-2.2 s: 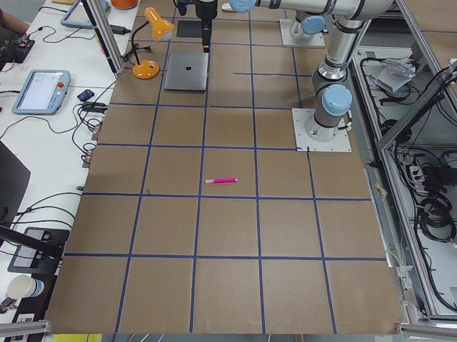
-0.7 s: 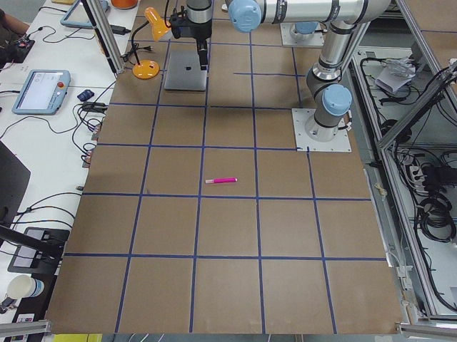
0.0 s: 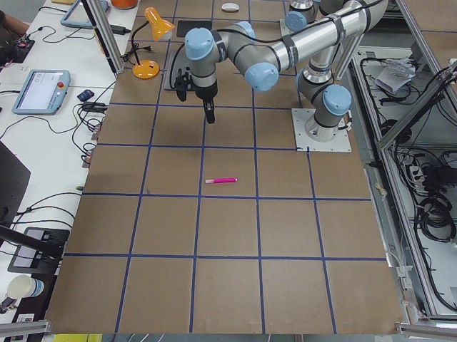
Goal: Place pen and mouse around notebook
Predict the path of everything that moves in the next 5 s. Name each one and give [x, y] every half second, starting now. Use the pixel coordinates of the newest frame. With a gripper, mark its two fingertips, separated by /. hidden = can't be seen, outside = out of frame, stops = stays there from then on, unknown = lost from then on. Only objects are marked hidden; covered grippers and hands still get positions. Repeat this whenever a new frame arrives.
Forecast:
pink pen: [221, 181] [221, 181] [221, 181] [221, 181] [221, 182] [221, 182] [222, 176] [223, 154] [224, 132] [227, 103] [229, 81]
white computer mouse: [230, 7] [230, 7] [230, 7] [230, 7] [230, 7] [230, 7] [223, 5] [208, 12] [196, 19] [195, 23] [195, 27]
right gripper: [211, 123]/[210, 113] [216, 148]/[214, 137] [220, 173]/[219, 162] [223, 190]/[222, 179] [223, 188]/[222, 180] [223, 186]/[221, 181] [223, 179]/[221, 175] [224, 157]/[222, 153] [225, 134]/[222, 130] [228, 104]/[226, 101] [231, 81]/[227, 79]
left gripper: outside outside outside [229, 5]/[229, 0] [229, 7]/[229, 2] [229, 10]/[229, 3] [222, 10]/[222, 3] [207, 16]/[207, 10] [194, 23]/[194, 16] [193, 27]/[193, 20] [192, 30]/[192, 22]

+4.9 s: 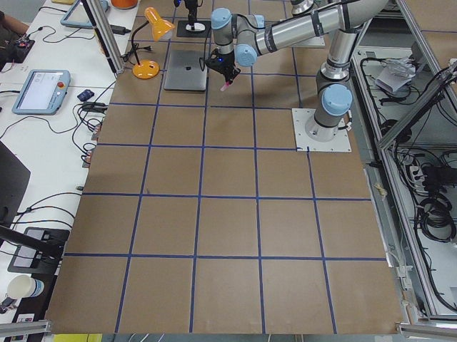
right gripper: [231, 82]/[228, 80] [230, 79]/[226, 77] [230, 76]/[225, 75] [230, 73]/[223, 72] [225, 71]/[217, 68] [220, 70]/[210, 64] [218, 70]/[211, 63] [218, 67]/[213, 60] [217, 64]/[215, 56] [215, 63]/[214, 55] [214, 61]/[214, 53]

